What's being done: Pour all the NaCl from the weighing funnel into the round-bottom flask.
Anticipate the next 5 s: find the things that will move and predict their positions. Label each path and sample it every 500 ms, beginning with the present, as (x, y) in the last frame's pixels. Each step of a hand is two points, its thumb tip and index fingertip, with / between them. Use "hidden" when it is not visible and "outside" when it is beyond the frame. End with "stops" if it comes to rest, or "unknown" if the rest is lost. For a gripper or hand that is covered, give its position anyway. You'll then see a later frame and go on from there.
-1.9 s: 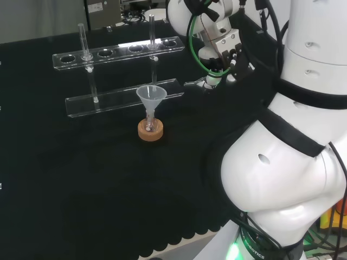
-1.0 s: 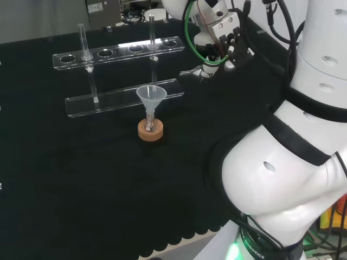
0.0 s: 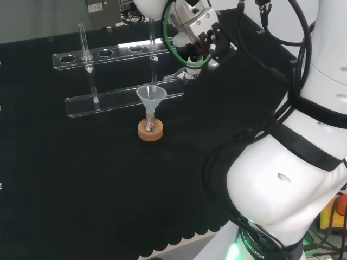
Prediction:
glass weighing funnel: (179, 76) (175, 79) (172, 82) (168, 83) (166, 83) (165, 84) (164, 84) (163, 84) stops
robot hand: (188, 79)/(189, 71) (184, 81)/(185, 73) (180, 84)/(181, 75) (177, 84)/(177, 76) (175, 83)/(174, 76) (174, 83)/(173, 76) (174, 82)/(171, 75) (173, 82)/(170, 75) (172, 82)/(169, 76) stops

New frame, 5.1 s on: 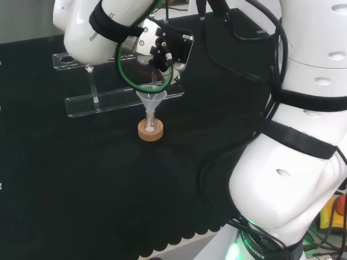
glass weighing funnel: (160, 86) (159, 86) (159, 86) (158, 85) (157, 85) (156, 84) (156, 84) (156, 83) (157, 81) (159, 76) (164, 69)
robot hand: (170, 83)/(167, 76) (169, 83)/(165, 76) (167, 82)/(164, 76) (166, 82)/(162, 76) (165, 82)/(161, 75) (164, 81)/(160, 75) (164, 80)/(160, 74) (164, 79)/(160, 73) (164, 77)/(160, 71) (167, 72)/(164, 66) (172, 65)/(169, 59)

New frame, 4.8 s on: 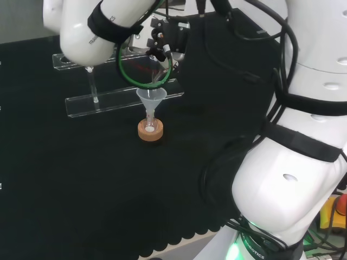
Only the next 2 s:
glass weighing funnel: (162, 72) (168, 63) (171, 65) (174, 67) (177, 69)
robot hand: (170, 68)/(166, 62) (176, 61)/(173, 55) (179, 63)/(177, 57) (183, 66)/(181, 58) (187, 68)/(185, 60)

